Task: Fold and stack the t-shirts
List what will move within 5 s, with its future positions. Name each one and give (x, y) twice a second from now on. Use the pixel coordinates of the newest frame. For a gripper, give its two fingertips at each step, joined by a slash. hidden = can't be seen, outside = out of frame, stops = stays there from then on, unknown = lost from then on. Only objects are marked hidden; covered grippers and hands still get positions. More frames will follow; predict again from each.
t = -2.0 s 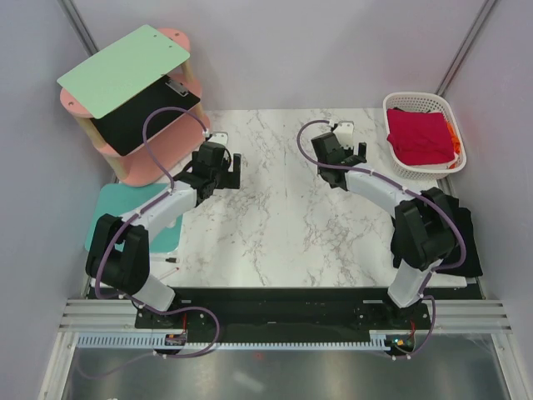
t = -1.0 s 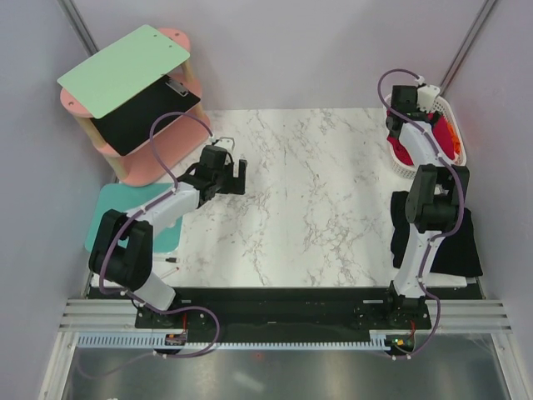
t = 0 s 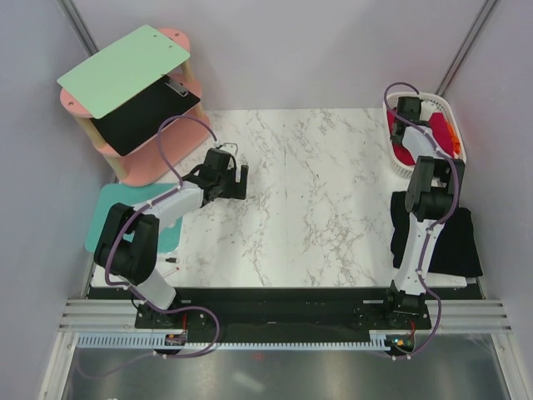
red t-shirt: (420, 138) (412, 138) (374, 148) (309, 177) (283, 193) (286, 196) (286, 196) (286, 196) (286, 195) (289, 191) (287, 183)
robot's left gripper: (220, 189)/(244, 191) (221, 190)/(245, 193) (222, 191)/(246, 194) (219, 191)/(243, 194) (223, 192)/(247, 194) (249, 191)/(272, 198) (271, 201)/(292, 211) (268, 194)/(291, 204) (235, 185)/(260, 191) (218, 193)/(243, 195) (231, 194)/(256, 198)
robot's right gripper: (404, 144)/(404, 144) (413, 132)/(413, 132) (394, 91)/(394, 91) (310, 121)/(310, 121) (298, 172)/(315, 171) (311, 166)/(329, 165) (324, 169)/(342, 170) (304, 182)/(322, 182) (301, 194)/(301, 194) (290, 135)/(290, 135) (308, 143)/(320, 146)

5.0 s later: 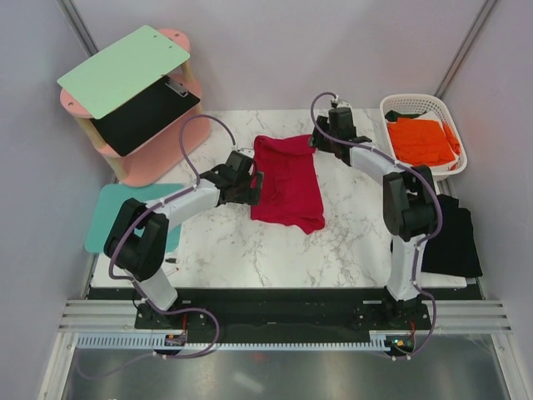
red t-shirt: (287, 183) (287, 183) (286, 183) (283, 181) (293, 153) (372, 105) (362, 140) (273, 176) (274, 154) (287, 162) (301, 181)
robot's left gripper: (231, 195)/(255, 199) (237, 198)/(261, 201) (222, 197)/(246, 195) (221, 200)/(245, 198) (207, 201)/(232, 197) (211, 203)/(235, 200) (211, 206)/(235, 203) (202, 205)/(227, 200) (186, 199)/(212, 192) (194, 207)/(218, 201) (232, 200)/(256, 198)
robot's right gripper: (309, 140)/(321, 143) (280, 202)/(285, 200) (285, 226)/(295, 221) (280, 217)/(280, 217) (290, 140)/(290, 140) (404, 24)/(404, 24) (338, 58)/(338, 58) (212, 128)/(212, 128) (296, 52)/(296, 52) (364, 145)/(364, 145) (347, 142)/(374, 149)

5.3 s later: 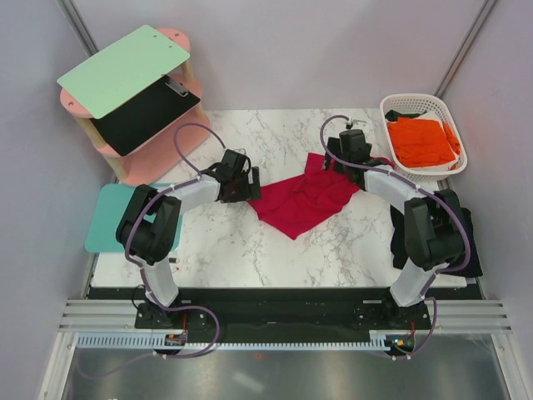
red t-shirt: (310, 193) (309, 194) (308, 195) (304, 195) (301, 195) (298, 196) (295, 196) (287, 188) (277, 190) (272, 191) (272, 191)
robot's left gripper: (238, 199)/(260, 197) (251, 194)/(251, 194) (250, 192)/(250, 192) (249, 191)/(249, 191) (243, 187)/(243, 187) (243, 188)/(243, 188) (239, 186)/(239, 186) (229, 170)/(229, 170) (221, 168)/(221, 168) (222, 194)/(224, 193) (212, 174)/(233, 167)
robot's right gripper: (328, 162)/(351, 166) (311, 160)/(330, 162) (295, 163)/(315, 163) (313, 162)/(313, 162) (301, 162)/(315, 161) (297, 165)/(313, 164) (309, 163)/(309, 163) (321, 141)/(321, 141) (342, 153)/(342, 153) (345, 174)/(345, 174) (336, 177)/(336, 177)

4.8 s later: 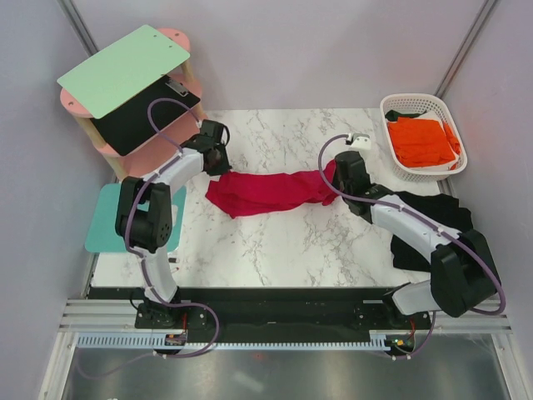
red t-shirt: (272, 191) (272, 192) (272, 193) (273, 192) (279, 190) (285, 200) stops
robot's left gripper: (225, 172)/(225, 172) (210, 188)/(230, 182) (214, 189)/(225, 185) (225, 176)/(225, 176) (269, 167)/(269, 167) (289, 206)/(296, 208) (261, 199)/(279, 202) (269, 192)/(286, 194) (274, 194)/(288, 195) (282, 198)/(282, 198) (273, 184)/(273, 184)
robot's right gripper: (340, 173)/(340, 173) (335, 177)/(335, 177) (331, 178)/(331, 178) (329, 178)/(329, 178) (326, 177)/(326, 177) (329, 177)/(329, 177) (329, 178)/(329, 178) (329, 179)/(329, 179) (329, 179)/(329, 179) (331, 179)/(331, 179) (334, 168)/(334, 168)

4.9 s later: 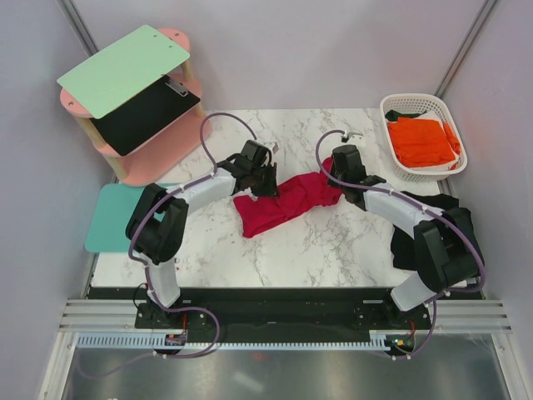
red t-shirt: (287, 200) (285, 194) (299, 192) (296, 202) (304, 234) (292, 227) (283, 216) (290, 205) (292, 209) (292, 215) (292, 218)
robot's left gripper: (279, 195)/(279, 195) (241, 155)/(241, 155) (203, 145)/(203, 145) (118, 166)/(118, 166) (132, 151)/(132, 151) (207, 149)/(207, 149) (205, 146)/(205, 146) (200, 146)/(200, 146) (199, 156)/(199, 156) (201, 181)/(201, 181) (200, 188)/(200, 188)
robot's right gripper: (334, 175)/(334, 175) (338, 154)/(338, 154) (362, 132)/(362, 132) (434, 138)/(434, 138) (455, 113)/(455, 113) (333, 126)/(333, 126) (336, 124)/(336, 124) (331, 114)/(331, 114) (339, 133)/(339, 133) (339, 160)/(339, 160) (341, 167)/(341, 167)

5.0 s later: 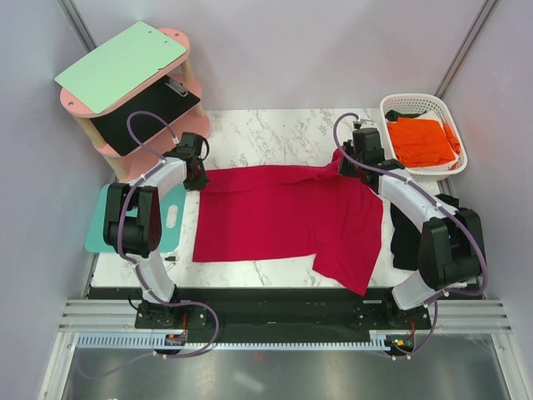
robot's left gripper: (200, 188)/(200, 188) (194, 192)/(205, 189) (195, 185)/(221, 178) (220, 176)/(226, 175) (225, 177)/(225, 177) (225, 176)/(225, 176) (225, 176)/(225, 176) (223, 177)/(223, 177) (217, 177)/(217, 177) (215, 177)/(215, 177) (215, 182)/(215, 182)
robot's right gripper: (341, 167)/(341, 167) (345, 191)/(345, 191) (334, 177)/(359, 182) (343, 160)/(363, 166) (337, 155)/(353, 160) (336, 157)/(344, 159) (342, 166)/(342, 166) (352, 161)/(352, 161) (372, 158)/(372, 158) (375, 163)/(376, 163) (352, 155)/(355, 156)

